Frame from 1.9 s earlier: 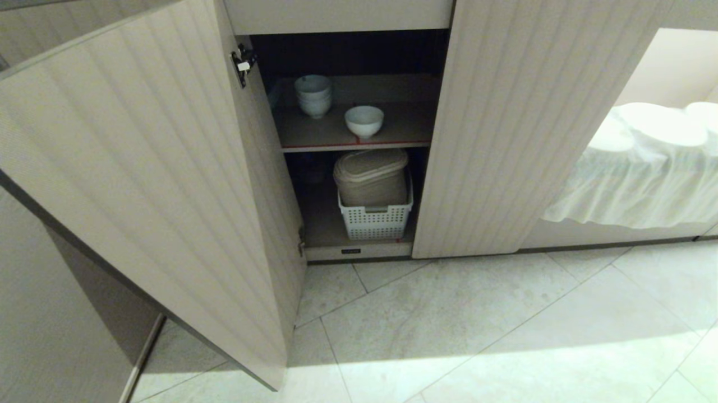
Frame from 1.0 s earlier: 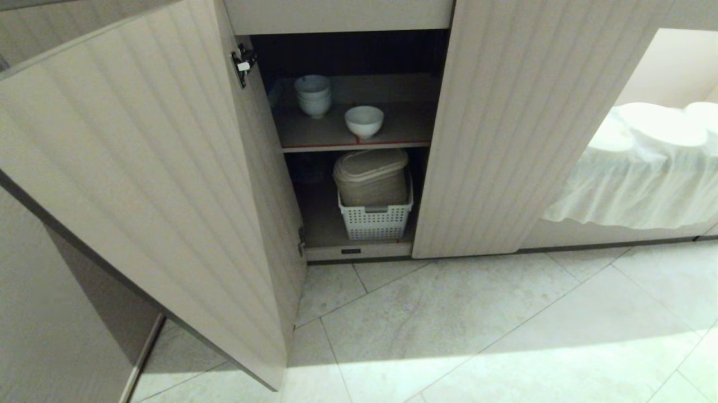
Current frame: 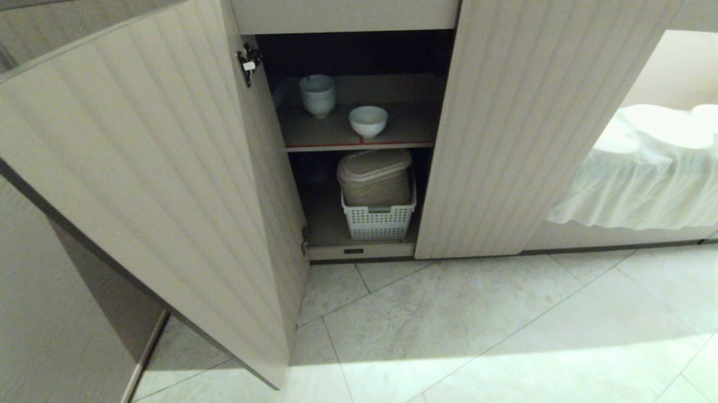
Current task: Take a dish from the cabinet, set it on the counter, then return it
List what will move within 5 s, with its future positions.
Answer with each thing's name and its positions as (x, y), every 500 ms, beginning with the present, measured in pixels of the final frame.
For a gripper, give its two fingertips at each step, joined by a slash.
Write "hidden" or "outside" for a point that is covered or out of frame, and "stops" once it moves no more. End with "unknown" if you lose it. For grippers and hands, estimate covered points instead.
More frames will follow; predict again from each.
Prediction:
white bowl: (368, 122) (339, 122) (311, 121) (296, 121) (292, 122) (292, 123) (289, 131) (281, 150) (273, 171) (268, 182) (265, 188)

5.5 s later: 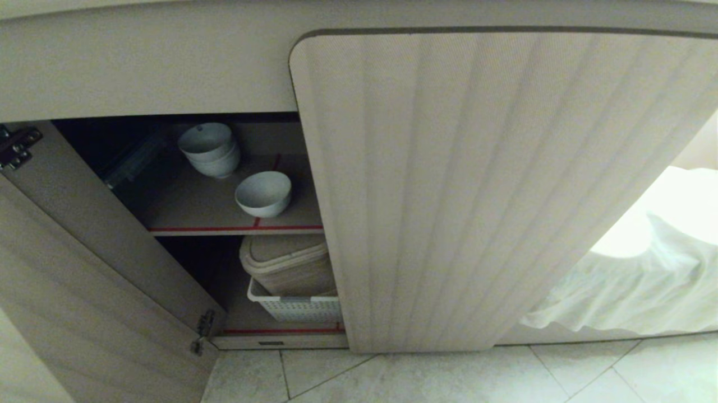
robot's left gripper: outside outside outside outside (109, 375)/(111, 376) (153, 313)/(155, 313) (175, 291)/(177, 291) (195, 259)/(197, 259) (200, 251)/(202, 251) (201, 246)/(203, 246) (201, 244)/(203, 244)

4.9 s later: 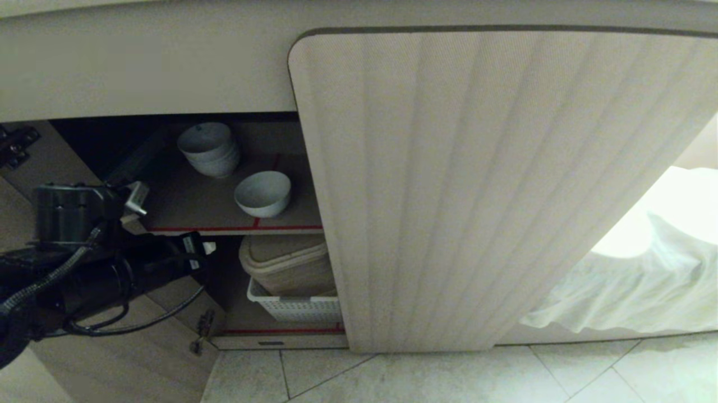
robot's left gripper: (203, 244)/(204, 243) (201, 248)/(203, 247) (208, 246)/(210, 246) (210, 242)/(211, 242) (211, 232)/(212, 232) (206, 225)/(207, 225) (202, 223)/(204, 222) (202, 222)/(204, 221) (190, 227)/(215, 217) (183, 229)/(223, 214) (186, 226)/(230, 209)

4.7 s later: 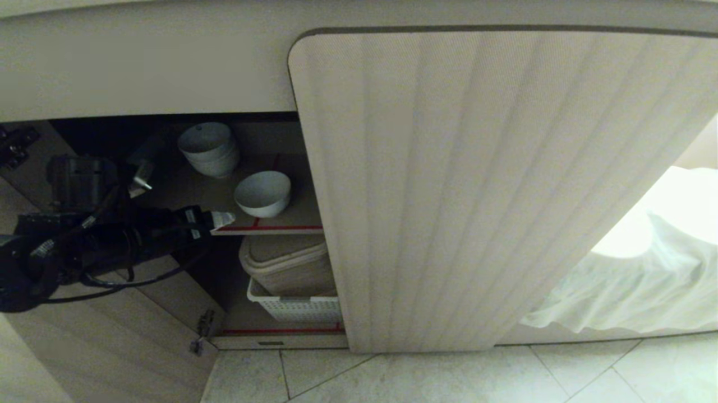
robot's left gripper: (183, 230)/(225, 214) (188, 229)/(232, 212) (193, 223)/(237, 205) (196, 222)/(241, 204) (199, 219)/(243, 201) (201, 220)/(245, 203) (203, 223)/(247, 206) (206, 217)/(248, 200) (208, 212)/(250, 194) stops

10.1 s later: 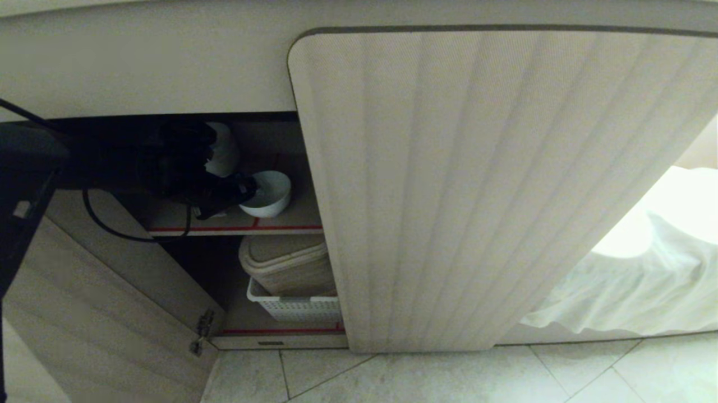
robot's left gripper: (217, 211)/(257, 190) (218, 213)/(257, 192) (220, 210)/(259, 189) (224, 209)/(262, 189) (224, 210)/(263, 190) (232, 205)/(255, 193) (240, 198)/(244, 195) (239, 201)/(243, 198) (237, 207)/(242, 204) stops

